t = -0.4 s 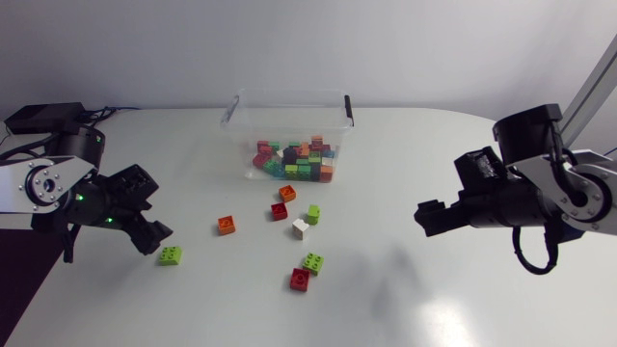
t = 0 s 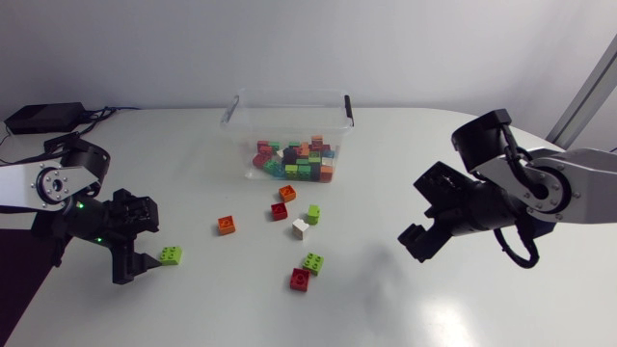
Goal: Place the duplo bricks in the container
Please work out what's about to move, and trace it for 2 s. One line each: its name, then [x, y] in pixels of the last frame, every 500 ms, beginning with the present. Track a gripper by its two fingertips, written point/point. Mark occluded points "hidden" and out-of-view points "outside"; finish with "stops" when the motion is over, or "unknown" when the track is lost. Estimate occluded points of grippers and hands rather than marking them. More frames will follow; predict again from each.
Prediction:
lime green duplo brick: [171, 255] [171, 258] [168, 253] [163, 236] [163, 220]
robot's left gripper: [160, 234]/[162, 270] [177, 245]/[172, 272] [173, 251]/[168, 264] [167, 232]/[163, 245] [166, 215]/[162, 229]
robot's right gripper: [397, 247]/[426, 220] [366, 249]/[387, 216] [350, 267]/[367, 232] [314, 281]/[329, 245] [315, 284]/[329, 252]

